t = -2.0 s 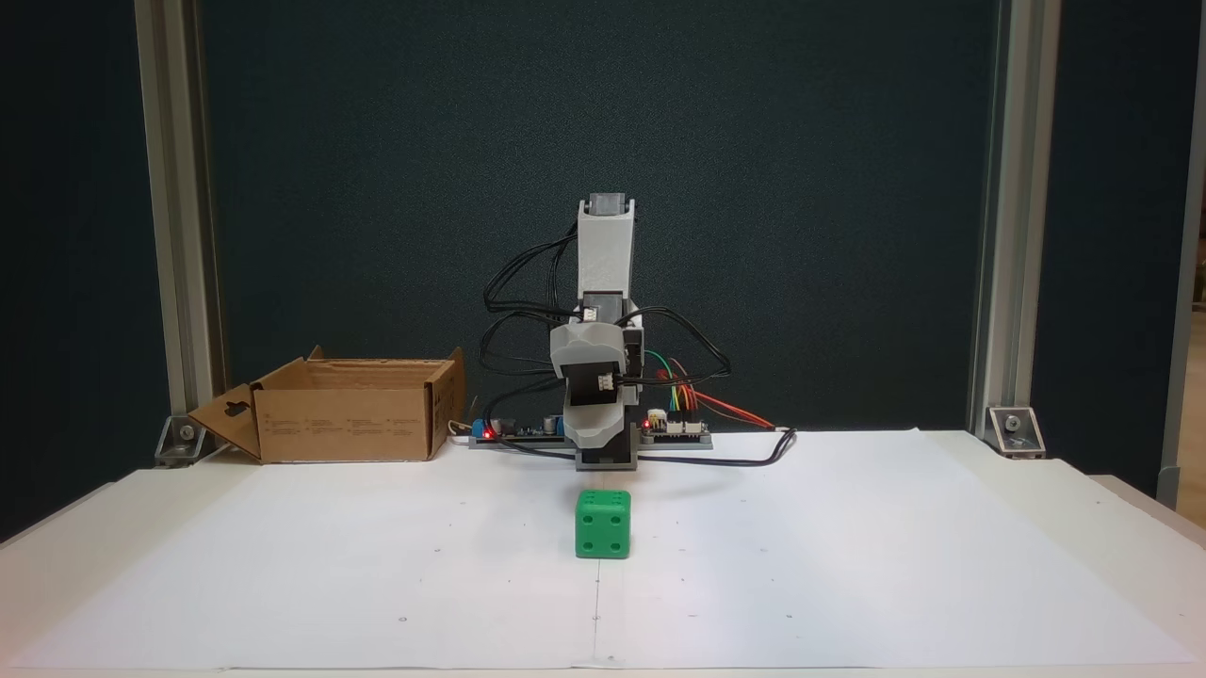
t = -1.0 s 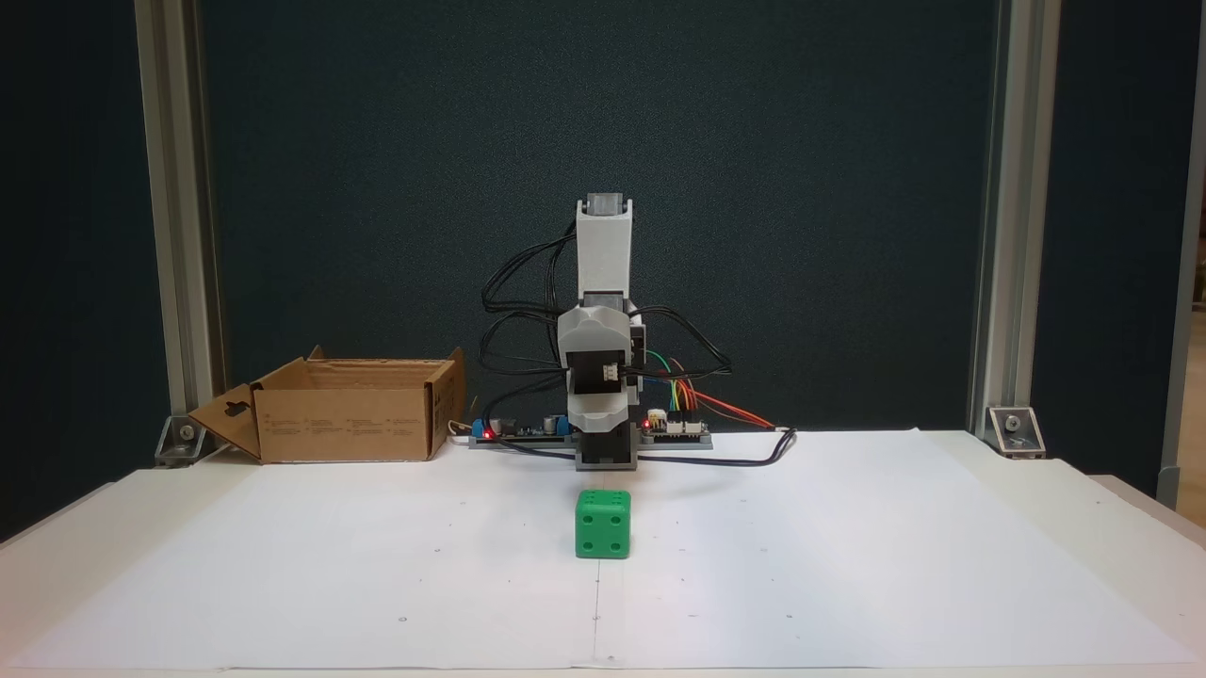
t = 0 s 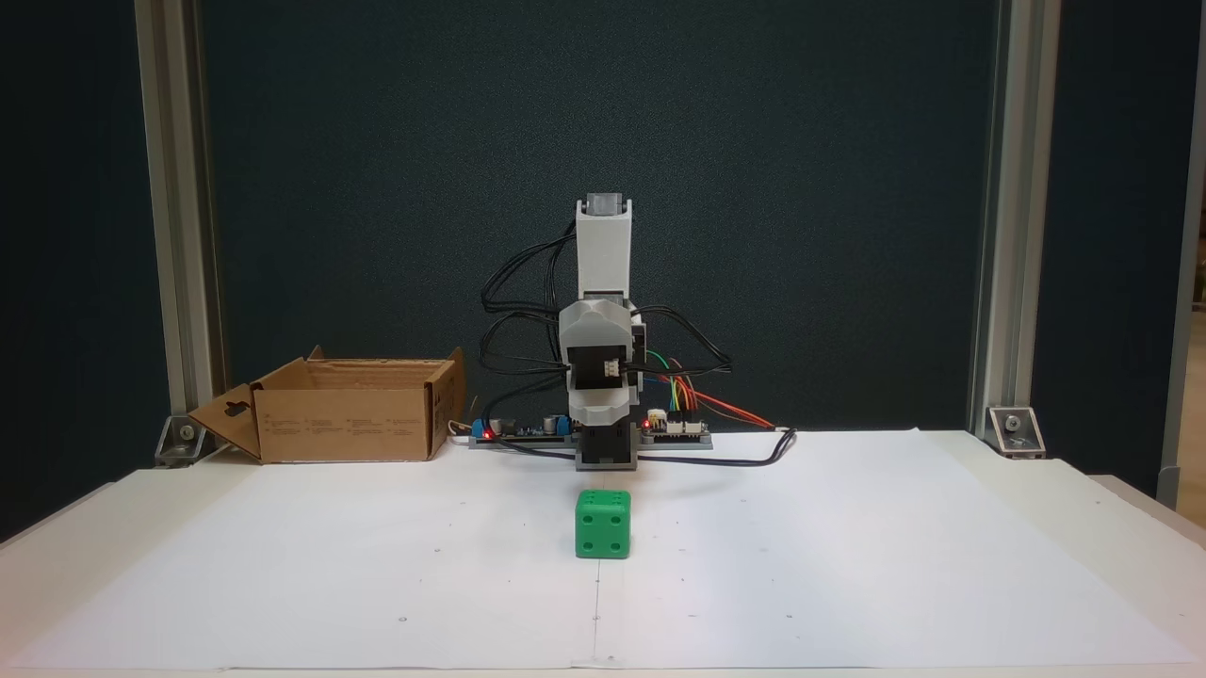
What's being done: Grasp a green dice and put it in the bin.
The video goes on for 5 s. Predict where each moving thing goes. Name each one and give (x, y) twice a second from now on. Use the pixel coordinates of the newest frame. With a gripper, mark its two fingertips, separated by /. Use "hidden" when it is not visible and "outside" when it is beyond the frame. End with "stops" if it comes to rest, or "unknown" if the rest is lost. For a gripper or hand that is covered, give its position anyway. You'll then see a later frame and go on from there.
robot gripper: (594, 307)/(596, 416) (594, 338)/(599, 446) (594, 321)/(599, 422) (594, 354)/(601, 396) (596, 407)/(601, 418) (597, 437)/(603, 435) (607, 459)/(611, 450) (614, 482)/(614, 467) (614, 499)/(614, 482) (612, 529)/(612, 507) (601, 535)/(603, 512)

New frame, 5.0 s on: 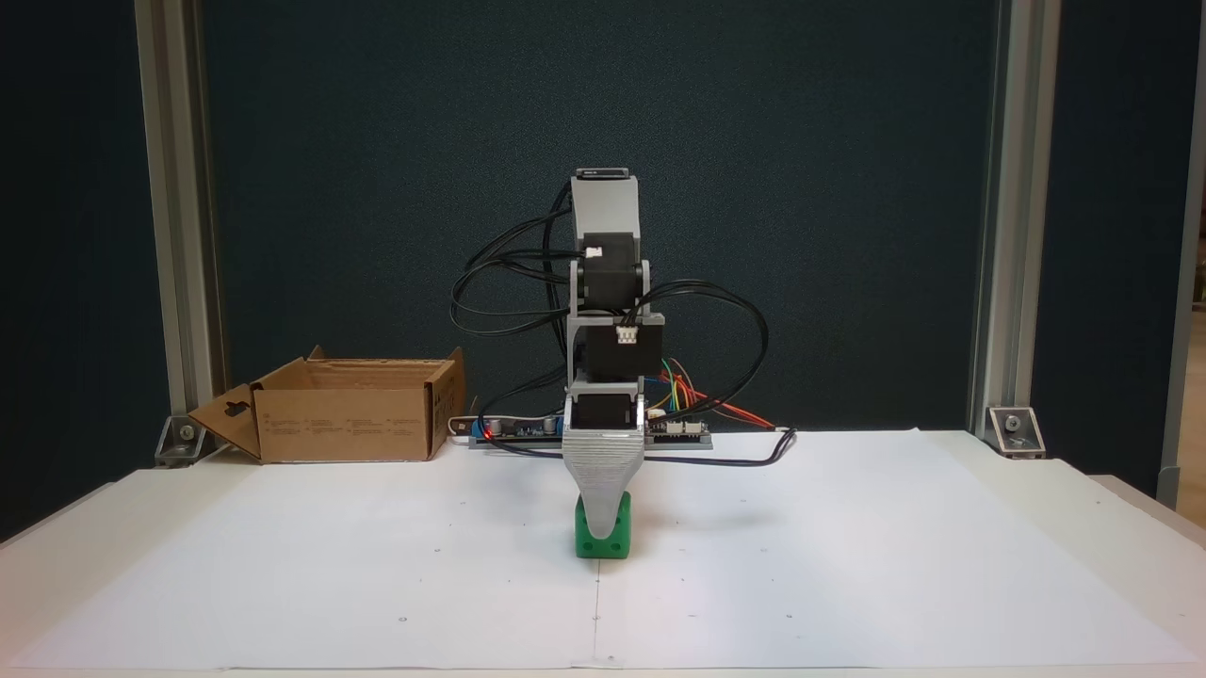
green dice: (603, 524) (603, 525) (603, 526) (603, 527) (586, 435) (568, 342) (498, 323) (393, 353) hidden hidden hidden
robot gripper: (601, 535)/(603, 512) (597, 542)/(601, 519) (594, 550)/(598, 525) (590, 557)/(596, 531) (569, 463)/(581, 442) (547, 368)/(567, 354) (473, 341)/(507, 334) (363, 360)/(417, 359) (377, 349)/(427, 368) (473, 318)/(505, 365) (570, 287)/(583, 363)

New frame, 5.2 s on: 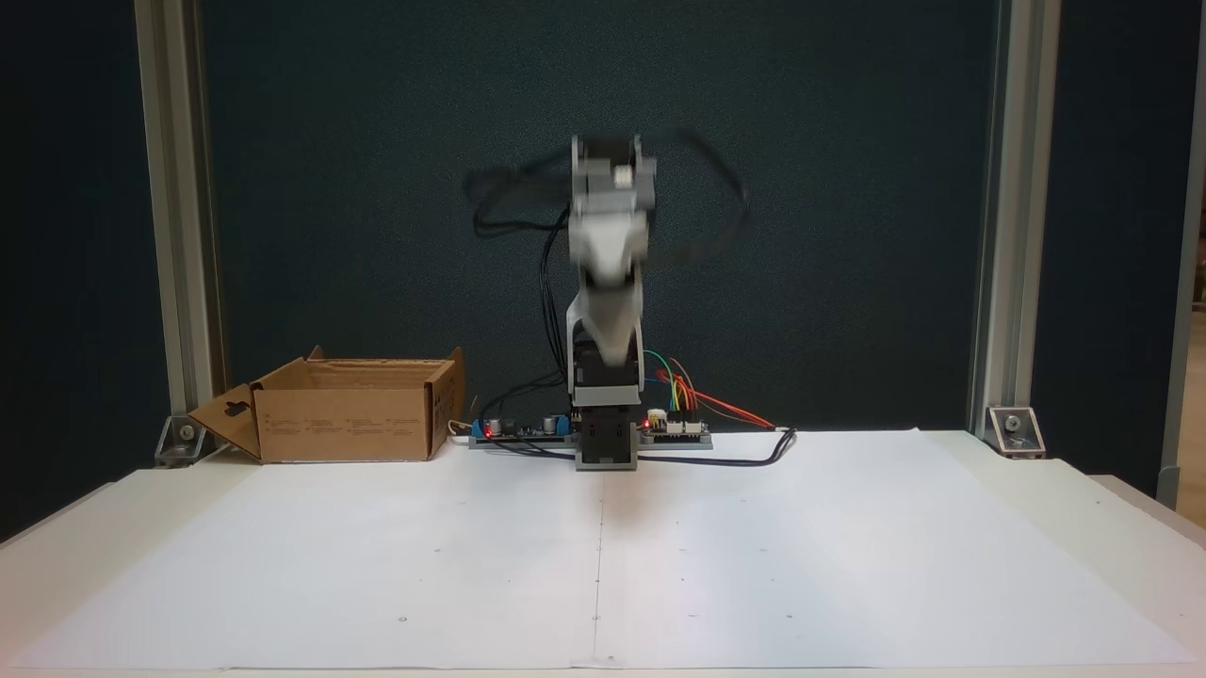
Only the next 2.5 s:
robot gripper: (609, 275)/(614, 362) (584, 313)/(594, 411) (572, 318)/(583, 423) (579, 272)/(586, 378) (579, 230)/(584, 339) (579, 230)/(584, 339)

